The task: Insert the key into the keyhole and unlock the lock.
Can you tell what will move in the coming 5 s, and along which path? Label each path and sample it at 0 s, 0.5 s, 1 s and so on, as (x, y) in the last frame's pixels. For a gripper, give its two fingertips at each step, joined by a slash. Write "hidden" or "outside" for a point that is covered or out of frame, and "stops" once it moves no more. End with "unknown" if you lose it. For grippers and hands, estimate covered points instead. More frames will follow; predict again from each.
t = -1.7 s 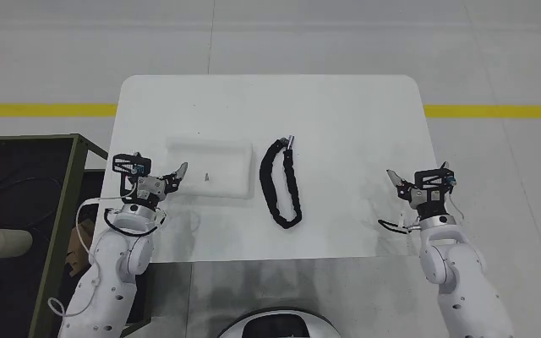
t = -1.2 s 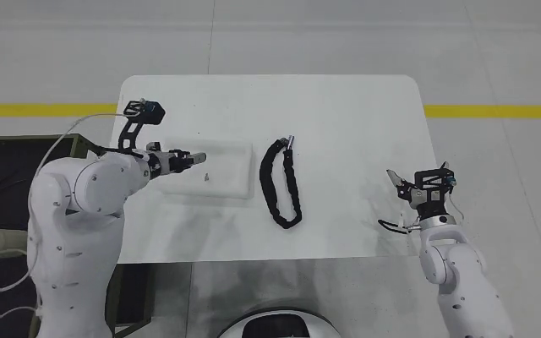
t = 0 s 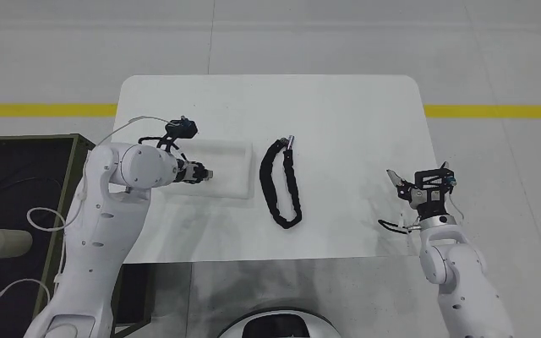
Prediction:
small silver key: (206, 177) (206, 177) (202, 175) (198, 153) (198, 145) (193, 154) (172, 171) stops
robot's left gripper: (195, 172)/(215, 174) (202, 174)/(214, 175) (199, 167)/(200, 167) (194, 152)/(195, 152) (187, 138)/(187, 138) (192, 145)/(192, 145) (162, 168)/(162, 168) (157, 168)/(156, 168) stops
robot's right gripper: (387, 172)/(443, 164) (387, 172)/(443, 164) (387, 172)/(443, 164) (387, 172)/(443, 164) (387, 172)/(443, 164) (387, 172)/(443, 164) (314, 166)/(351, 157) (289, 167)/(327, 160) (267, 158)/(309, 149) (277, 160)/(304, 152) (292, 152)/(292, 152)

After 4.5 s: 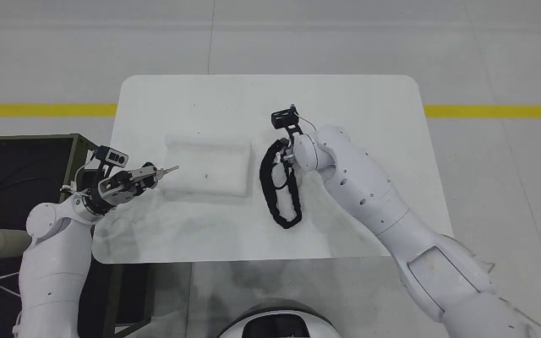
small silver key: (167, 171) (167, 171) (167, 171) (169, 171) (172, 172) (205, 173) (211, 175) (213, 173) (219, 176) (220, 178) (222, 180)
black sleeved chain lock: (281, 182) (281, 183) (291, 178) (297, 171) (303, 164) (260, 199) (254, 186) (251, 196) stops
robot's left gripper: (157, 168)/(156, 168) (157, 168)/(156, 168) (157, 168)/(156, 168) (157, 168)/(156, 168) (157, 168)/(156, 168) (194, 170)/(194, 170) (199, 172)/(199, 172) (201, 171)/(201, 171) (206, 174)/(206, 174) (207, 176)/(207, 176) (210, 178)/(210, 177)
robot's right gripper: (277, 160)/(304, 152) (292, 152)/(292, 152) (307, 146)/(308, 146) (314, 131)/(314, 131) (311, 137)/(310, 138) (260, 167)/(260, 167) (252, 171)/(252, 171) (251, 173)/(251, 172) (250, 175)/(250, 175) (250, 176)/(250, 176) (247, 179)/(247, 179)

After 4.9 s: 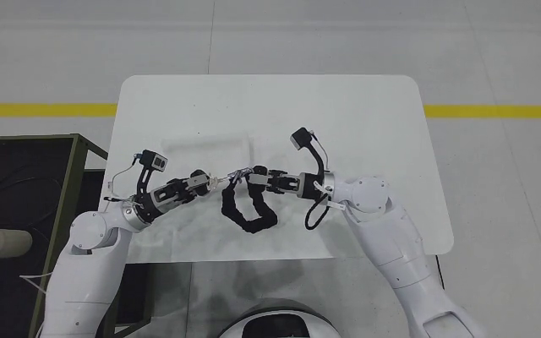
small silver key: (221, 180) (222, 180) (222, 179) (223, 179) (224, 179) (224, 182) (224, 182) (224, 186) (240, 174) (279, 147) (304, 138)
black sleeved chain lock: (249, 199) (249, 199) (249, 199) (249, 199) (249, 200) (248, 201) (248, 201) (247, 203) (258, 193) (292, 171) (312, 164)
robot's left gripper: (209, 177)/(209, 177) (211, 178)/(211, 178) (214, 187)/(196, 178) (216, 184)/(213, 183) (214, 184)/(214, 184) (214, 184)/(214, 185) (221, 178)/(221, 179) (220, 185)/(220, 186) (216, 188)/(219, 194) (198, 166)/(224, 221) (197, 166)/(224, 221)
robot's right gripper: (248, 179)/(248, 179) (246, 180)/(246, 180) (249, 178)/(249, 178) (248, 178)/(248, 178) (247, 181)/(247, 181) (246, 181)/(247, 181) (245, 181)/(245, 181) (245, 183)/(245, 183) (246, 180)/(246, 180) (326, 133)/(326, 132) (300, 169)/(301, 168)

